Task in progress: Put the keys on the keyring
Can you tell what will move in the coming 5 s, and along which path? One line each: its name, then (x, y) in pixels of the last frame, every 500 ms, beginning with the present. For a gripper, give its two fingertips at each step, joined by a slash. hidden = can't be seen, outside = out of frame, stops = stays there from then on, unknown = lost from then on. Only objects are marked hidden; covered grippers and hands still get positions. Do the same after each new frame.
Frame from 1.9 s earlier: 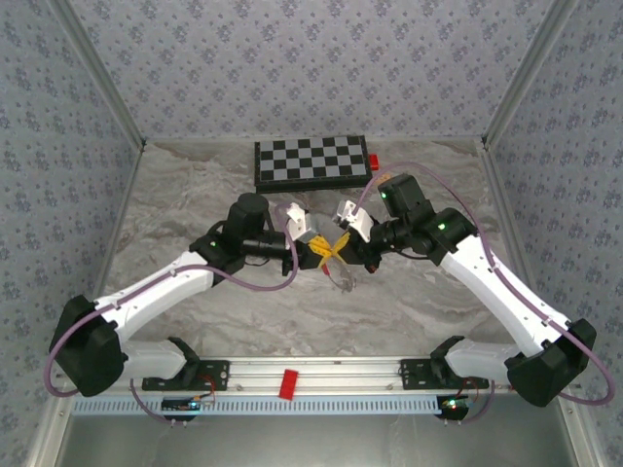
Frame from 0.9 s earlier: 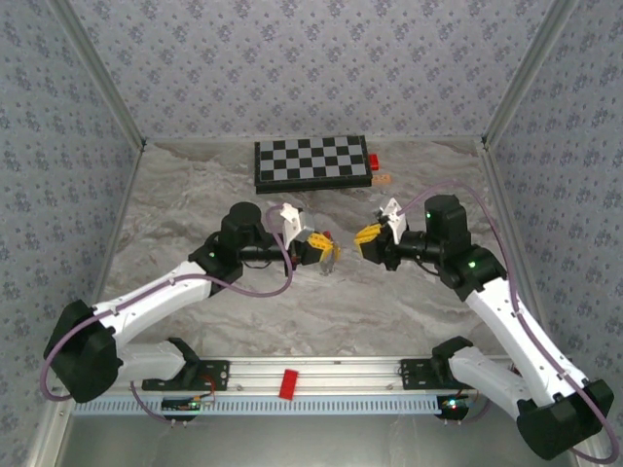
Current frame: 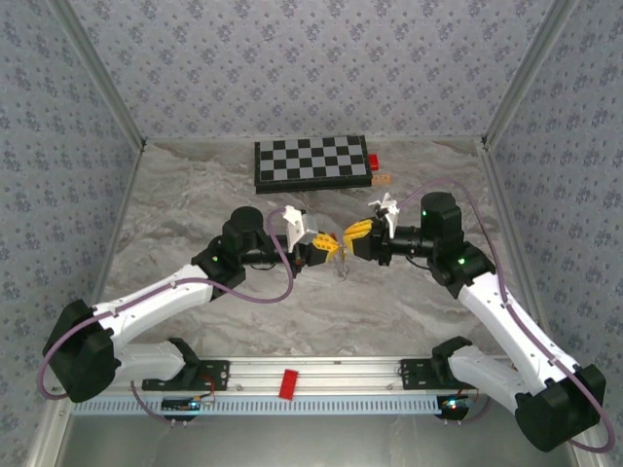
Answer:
robot's right gripper: (343, 240)/(346, 234) (343, 242)/(346, 234) (342, 246)/(348, 234) (342, 247)/(349, 235) (339, 253)/(346, 240) (341, 261)/(351, 248) (345, 253)/(356, 241) (337, 254)/(345, 243) (338, 253)/(347, 241) stops

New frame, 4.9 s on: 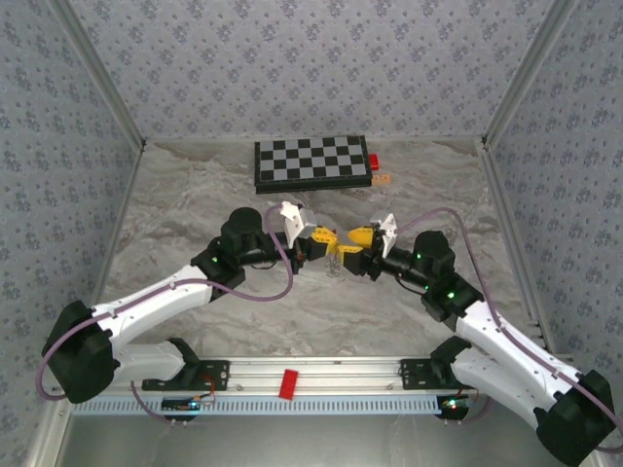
large metal keyring with red grip: (334, 253) (327, 247) (337, 255) (337, 252) (338, 255) (338, 257) (341, 253) (335, 238) (311, 216) (295, 210) (295, 219)
key with yellow tag: (331, 247) (331, 247) (332, 247) (332, 247) (333, 250) (333, 251) (341, 247) (340, 231) (305, 206) (293, 203) (303, 220)
robot's left gripper: (336, 238)/(336, 238) (337, 239)/(337, 239) (337, 238)/(337, 239) (336, 238)/(336, 238) (337, 239)/(337, 239) (338, 244)/(338, 244) (333, 234)/(338, 246) (308, 217)/(325, 245) (255, 211)/(285, 232) (225, 215)/(259, 230) (225, 218)/(259, 231)
robot's right gripper: (338, 248)/(348, 236) (335, 249)/(344, 237) (336, 243)/(337, 242) (345, 245)/(345, 245) (345, 244)/(345, 244) (343, 248)/(343, 248) (353, 244)/(353, 244) (346, 237)/(346, 237) (307, 214)/(307, 214) (288, 196)/(288, 195) (300, 223)/(300, 223)

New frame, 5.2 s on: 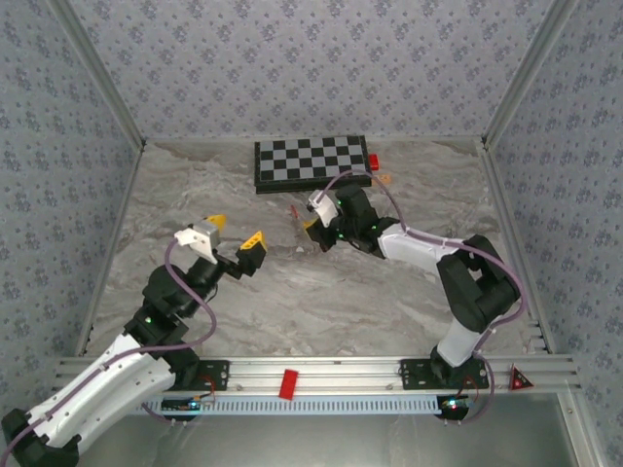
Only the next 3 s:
large metal keyring with red grip: (298, 224) (317, 226) (329, 230) (334, 234) (339, 237) stops
key with yellow tag: (309, 229) (338, 237) (354, 248) (361, 255) (366, 262) stops
robot's left gripper: (227, 218)/(260, 231) (230, 218)/(263, 231) (231, 219)/(263, 232) (232, 219)/(264, 232) (232, 220)/(264, 233) (224, 220)/(259, 224) (190, 214)/(227, 206)
robot's right gripper: (307, 229)/(307, 229) (334, 231)/(334, 231) (350, 246)/(350, 246) (359, 256)/(359, 256) (367, 261)/(372, 259) (386, 249)/(403, 249) (425, 220)/(460, 230)

